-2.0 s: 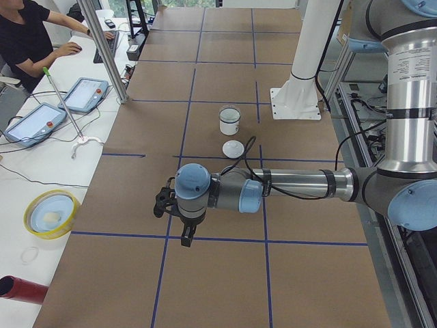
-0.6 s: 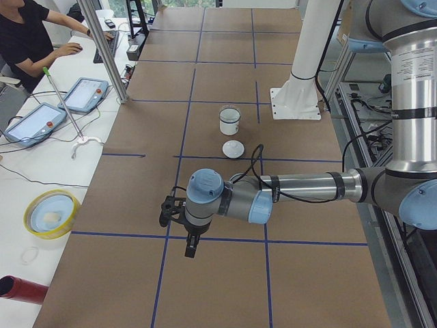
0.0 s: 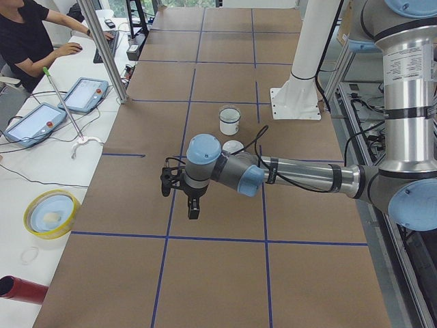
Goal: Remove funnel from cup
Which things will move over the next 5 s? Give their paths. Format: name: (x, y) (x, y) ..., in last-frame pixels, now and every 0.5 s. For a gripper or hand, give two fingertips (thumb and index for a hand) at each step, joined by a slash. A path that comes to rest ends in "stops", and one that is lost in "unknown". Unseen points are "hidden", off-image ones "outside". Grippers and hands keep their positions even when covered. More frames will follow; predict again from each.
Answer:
clear glass funnel: (230, 115) (230, 115) (230, 115) (230, 115) (230, 115) (230, 115) (230, 115) (231, 115) (212, 108) (188, 99) (171, 100)
hand on the right: (106, 38)/(113, 38) (106, 38)/(113, 38) (106, 38)/(113, 38) (106, 38)/(113, 38) (106, 38)/(113, 38) (106, 38)/(113, 38) (100, 42)/(106, 43) (92, 48)/(97, 50) (89, 48)/(94, 50) (88, 46)/(93, 48) (78, 47)/(84, 49)
robot's left gripper: (191, 215)/(190, 192) (196, 168)/(188, 150) (202, 123)/(189, 112) (215, 105)/(202, 98) (225, 110)/(213, 105) (225, 112)/(216, 108) (226, 113)/(220, 110) (224, 111)/(223, 111) (221, 100)/(220, 100) (188, 84)/(187, 84) (158, 94)/(158, 94)

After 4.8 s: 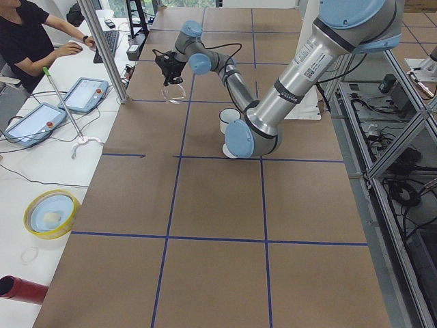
clear glass funnel: (173, 94) (167, 108) (165, 117) (166, 121) stops
hand on the left: (74, 45)/(83, 49) (74, 45)/(83, 48) (74, 44)/(82, 48) (73, 45)/(81, 49) (65, 53)/(72, 56) (58, 61)/(62, 64) (52, 67)/(55, 70) stops
hand on the right: (87, 45)/(93, 47) (66, 49)/(71, 50) (56, 51)/(61, 52) (56, 51)/(61, 52) (56, 52)/(60, 54) (56, 54)/(59, 56) stops
robot's left gripper: (166, 87)/(166, 86) (157, 103)/(156, 103) (155, 109)/(154, 108) (159, 113)/(159, 112) (166, 118)/(162, 114) (188, 127)/(178, 114) (210, 141)/(200, 129) (229, 143)/(218, 133) (240, 147)/(229, 137) (237, 148)/(227, 139) (234, 149)/(227, 142)

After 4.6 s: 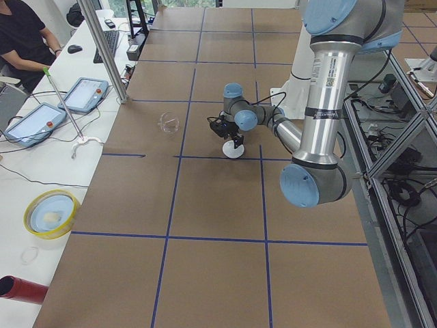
round white lid: (233, 148) (233, 148) (233, 147) (232, 141) (229, 126) (227, 112) stops
robot's left gripper: (236, 148)/(226, 140) (234, 149)/(228, 143) (235, 147)/(230, 143) (236, 142)/(231, 138) (231, 119)/(226, 116) (229, 110)/(224, 108) (232, 111)/(227, 108) (231, 111)/(227, 108) (231, 112)/(226, 109) (230, 113)/(225, 110) (233, 113)/(222, 105)

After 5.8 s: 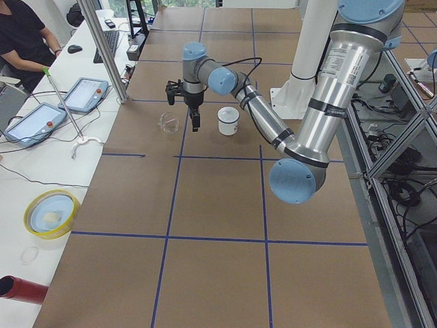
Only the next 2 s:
robot's left gripper: (195, 131)/(193, 117) (168, 184)/(173, 164) (189, 234)/(195, 210) (211, 245)/(213, 220) (207, 239)/(209, 214)

